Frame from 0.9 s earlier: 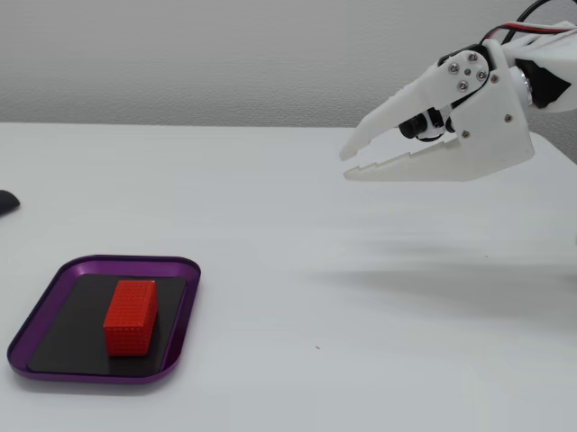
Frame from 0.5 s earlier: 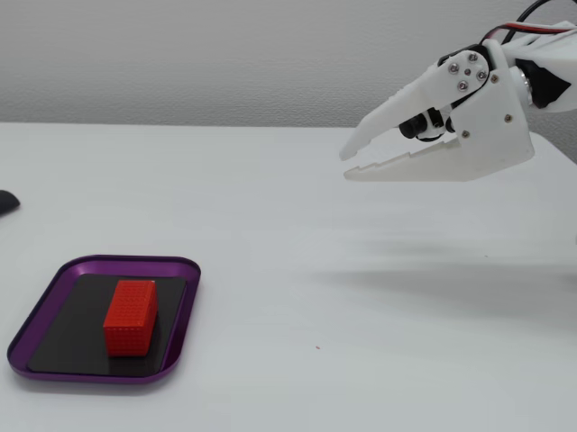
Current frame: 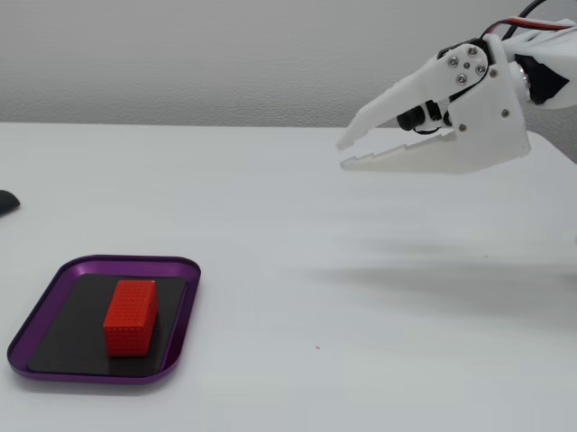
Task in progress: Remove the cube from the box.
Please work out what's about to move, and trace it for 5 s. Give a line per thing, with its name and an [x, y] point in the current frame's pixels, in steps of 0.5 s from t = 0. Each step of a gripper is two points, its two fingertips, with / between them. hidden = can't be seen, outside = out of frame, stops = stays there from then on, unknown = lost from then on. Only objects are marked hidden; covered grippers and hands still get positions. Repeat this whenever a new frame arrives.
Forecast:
red block: [131, 318] [131, 318] [131, 318] [131, 318] [136, 316] [145, 313] [171, 287] [221, 227] [265, 194] [285, 251] [281, 265]
white robot gripper: [338, 148]/[342, 165] [319, 52]/[322, 79] [136, 174]/[209, 210] [58, 232]/[160, 271] [73, 261]/[161, 293] [103, 300]/[167, 320] [140, 298]/[189, 313] [189, 232]/[236, 256] [234, 193]/[279, 222] [254, 248]/[303, 272] [249, 234]/[299, 260]

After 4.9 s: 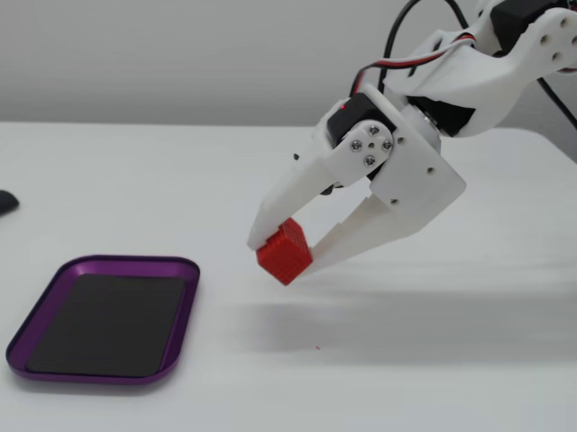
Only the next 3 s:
red block: [284, 251] [268, 319] [258, 360] stops
white robot gripper: [252, 247]/[304, 271] [237, 179]/[281, 214] [229, 139]/[267, 180] outside [342, 172]/[345, 189] stops

